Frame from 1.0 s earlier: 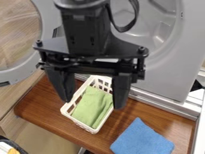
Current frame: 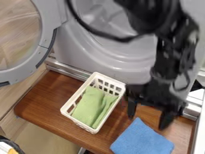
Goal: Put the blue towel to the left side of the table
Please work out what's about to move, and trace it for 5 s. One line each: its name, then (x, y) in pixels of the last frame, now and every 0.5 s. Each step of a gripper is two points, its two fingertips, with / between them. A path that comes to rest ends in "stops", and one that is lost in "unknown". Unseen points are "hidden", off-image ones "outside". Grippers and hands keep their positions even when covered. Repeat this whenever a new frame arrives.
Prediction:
blue towel: (142, 143) (142, 143) (143, 142) (144, 142) (145, 142) (119, 121) (94, 100) (71, 88) (50, 83) (47, 94) (44, 104)
black robot gripper: (130, 118)/(162, 129) (131, 131)/(160, 140) (132, 143)/(159, 150) (136, 150)/(155, 153) (143, 153)/(150, 153) (118, 127)/(127, 128) (94, 99)/(103, 102) (71, 85)/(80, 89) (50, 80)/(57, 84) (47, 91)/(54, 95) (44, 102)/(50, 105)

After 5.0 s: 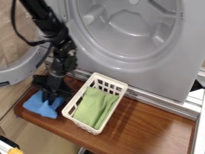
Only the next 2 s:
blue towel: (44, 104) (43, 106) (43, 109) stops
black robot gripper: (44, 102)/(50, 105) (37, 98)/(50, 103) (29, 92)/(52, 99) (40, 82)/(65, 90) (64, 87)/(91, 95)

